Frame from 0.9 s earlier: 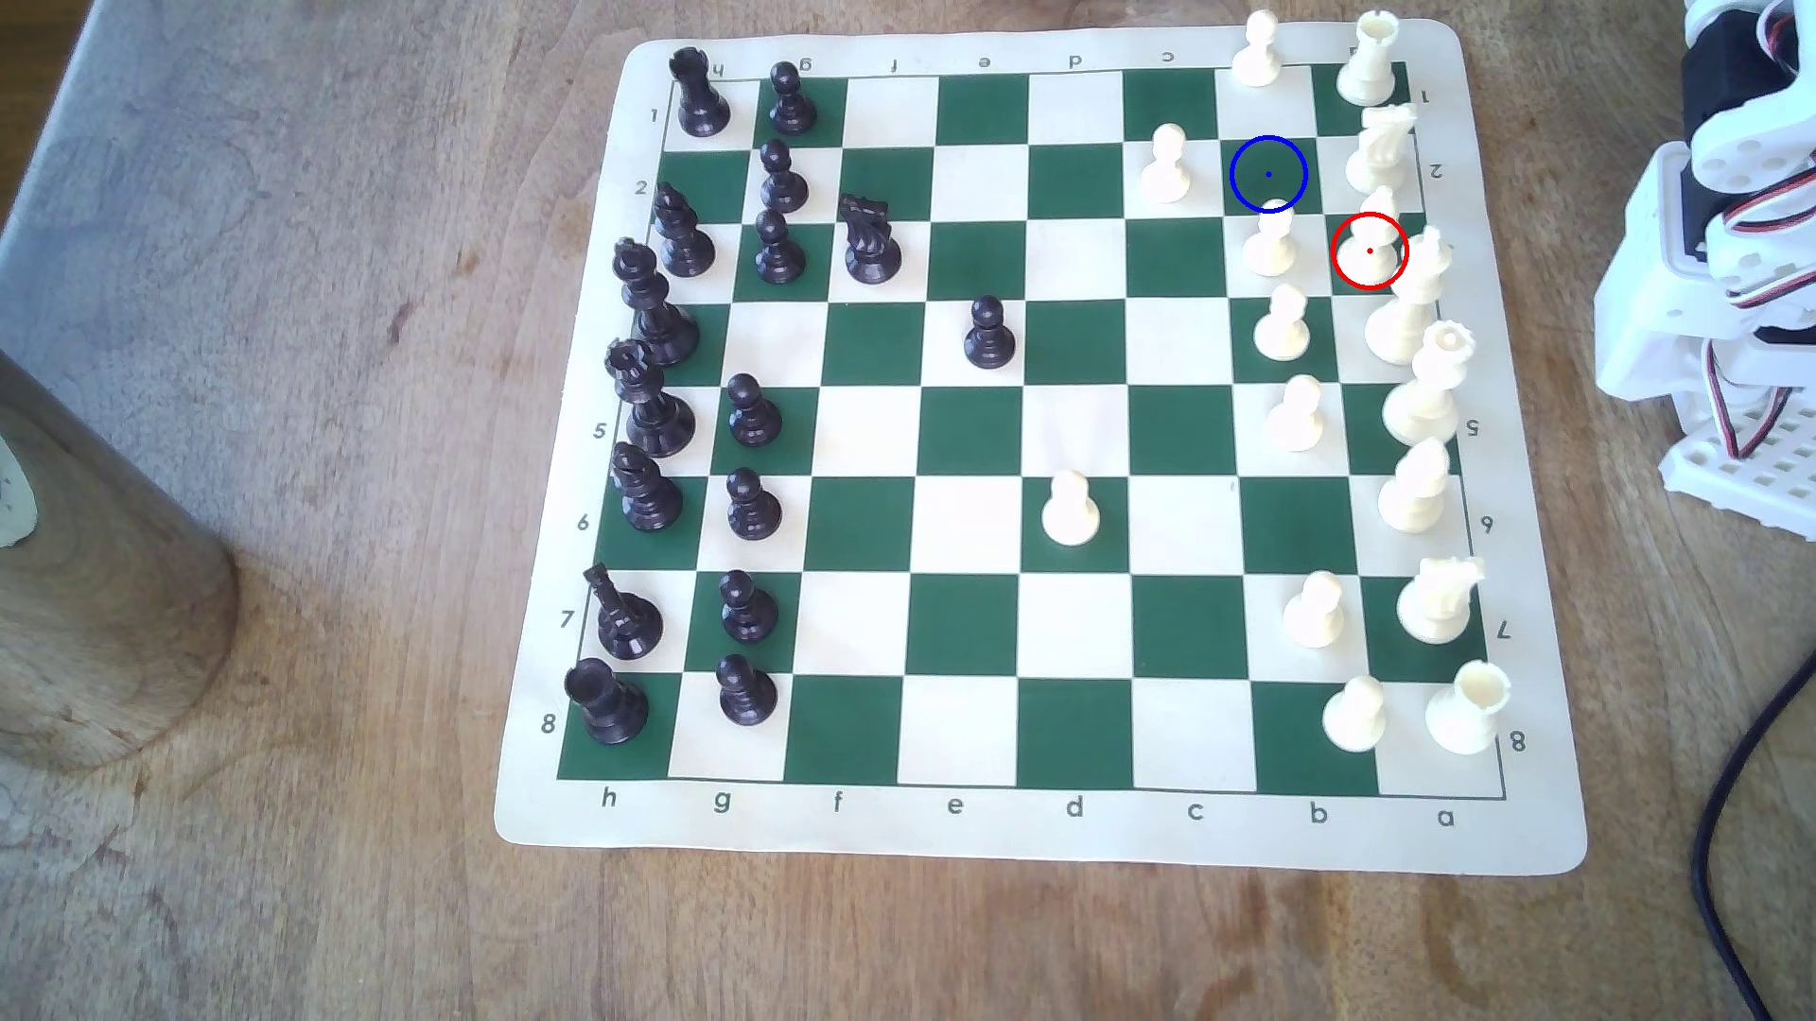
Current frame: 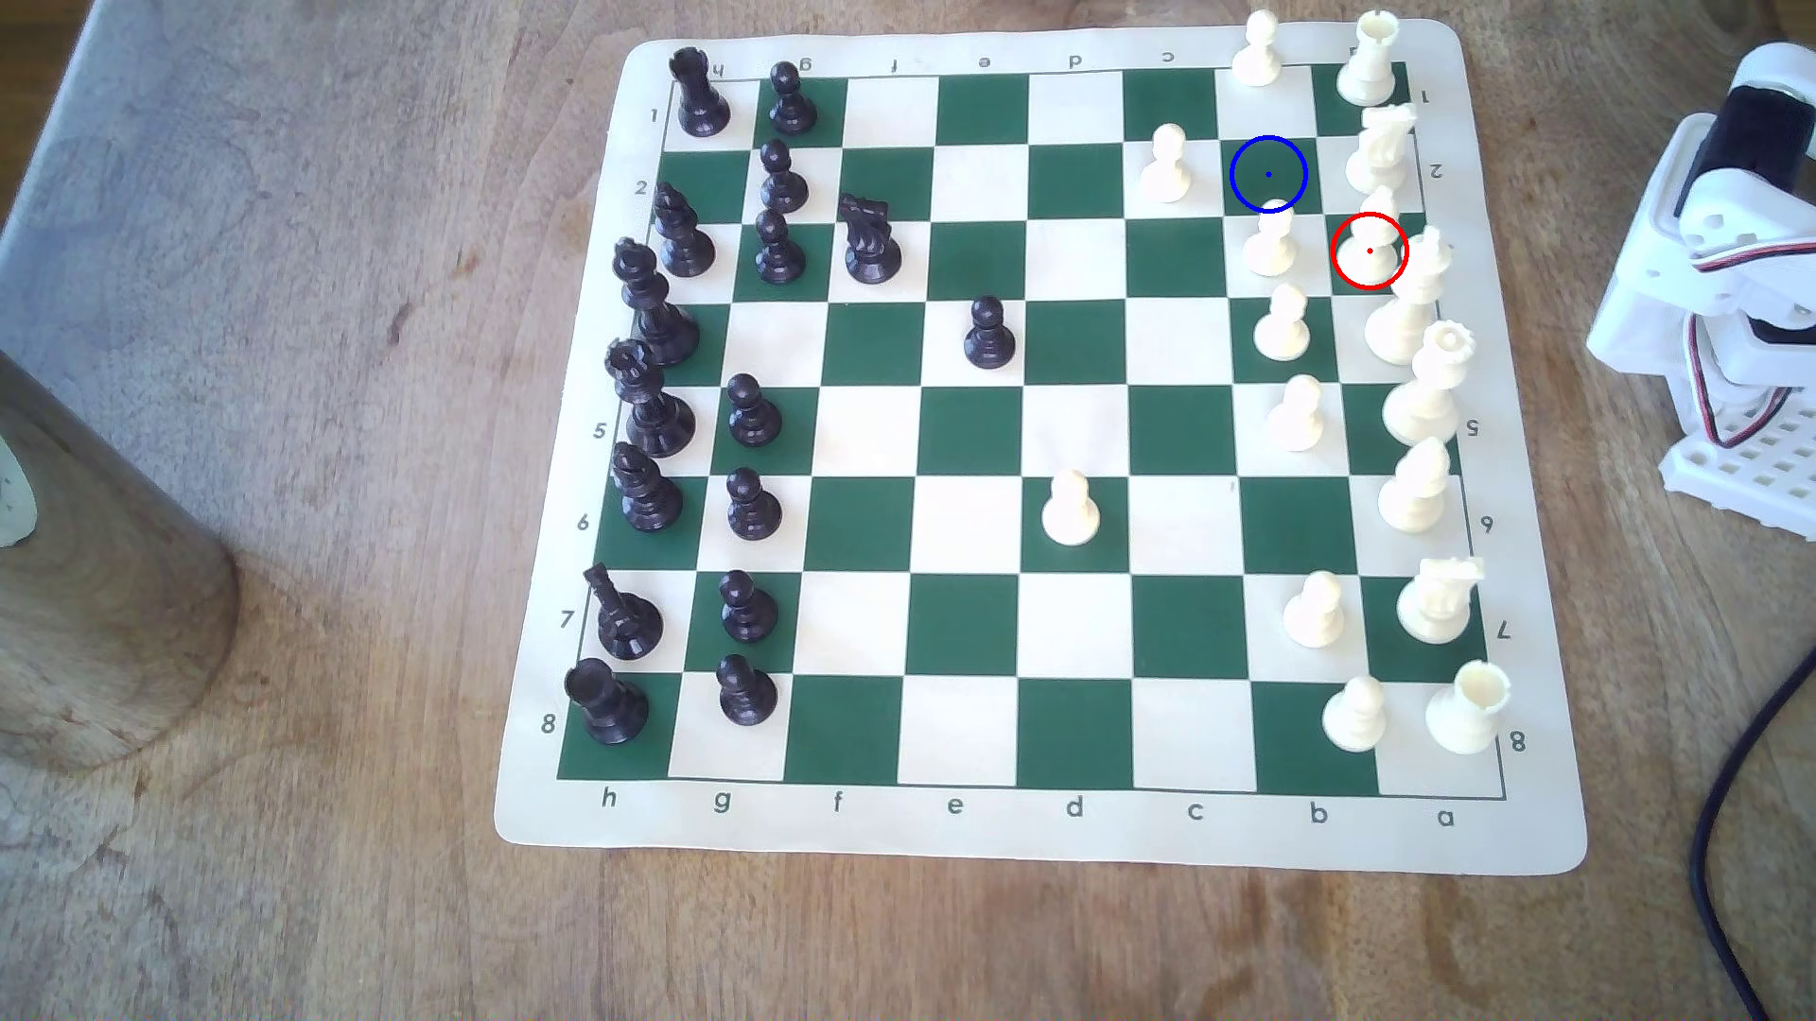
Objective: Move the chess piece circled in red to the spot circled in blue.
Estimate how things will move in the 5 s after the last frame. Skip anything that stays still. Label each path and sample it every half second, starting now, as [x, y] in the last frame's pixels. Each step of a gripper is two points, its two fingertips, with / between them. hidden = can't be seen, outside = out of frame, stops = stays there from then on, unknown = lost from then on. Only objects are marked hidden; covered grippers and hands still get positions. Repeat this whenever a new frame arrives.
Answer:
white chess bishop: [1371, 238] [1371, 238] [1371, 238] [1371, 238] [1371, 238] [1371, 238] [1371, 238] [1371, 238] [1371, 241] [1382, 191] [1333, 90]
gripper: outside outside [1496, 133]/[1536, 96] [1476, 179]/[1524, 135] [1389, 188]/[1437, 150] [1386, 218]/[1437, 182] [1379, 246]/[1424, 213] [1356, 248]/[1394, 220] [1356, 253]/[1370, 242] [1369, 210]/[1384, 199] [1339, 76]/[1355, 65]

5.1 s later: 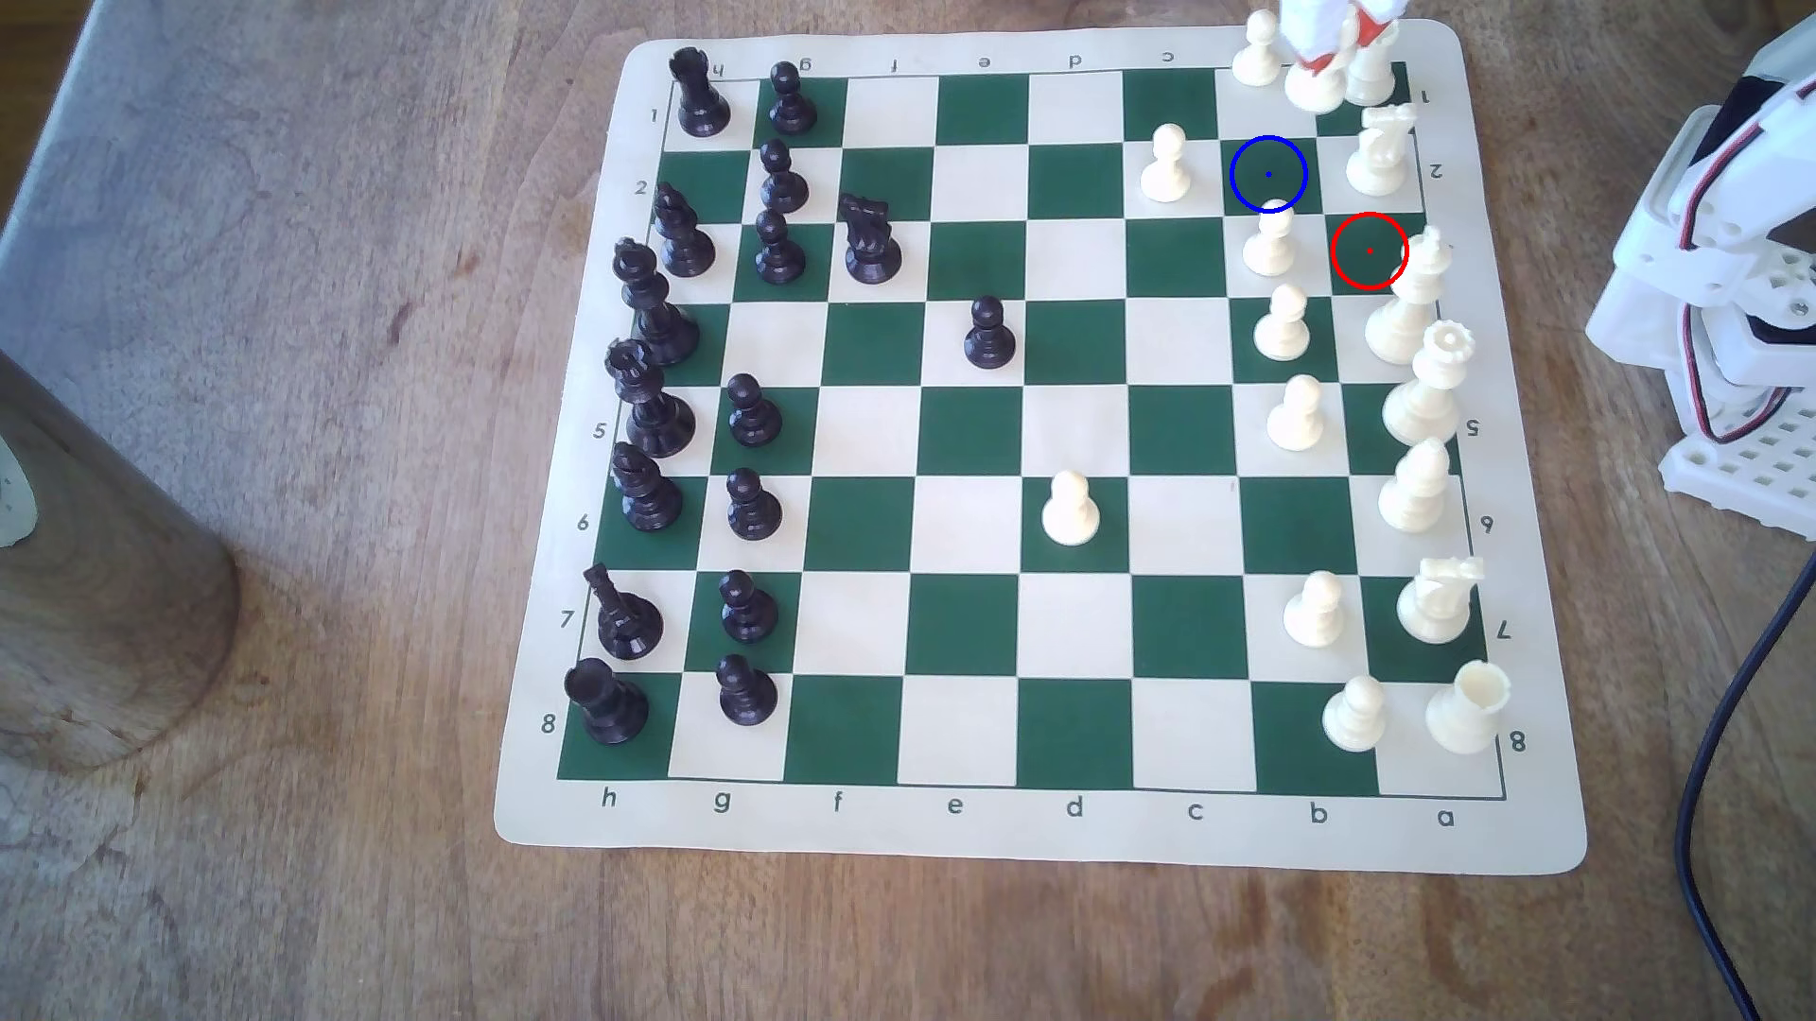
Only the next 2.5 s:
white chess bishop: [1320, 68] [1294, 109] [1274, 144] stops
gripper: [1317, 78]/[1332, 67] [1271, 132]/[1285, 122] [1270, 151]/[1284, 141] [1263, 160]/[1277, 150] [1278, 171]/[1319, 141] [1308, 130]/[1365, 89]

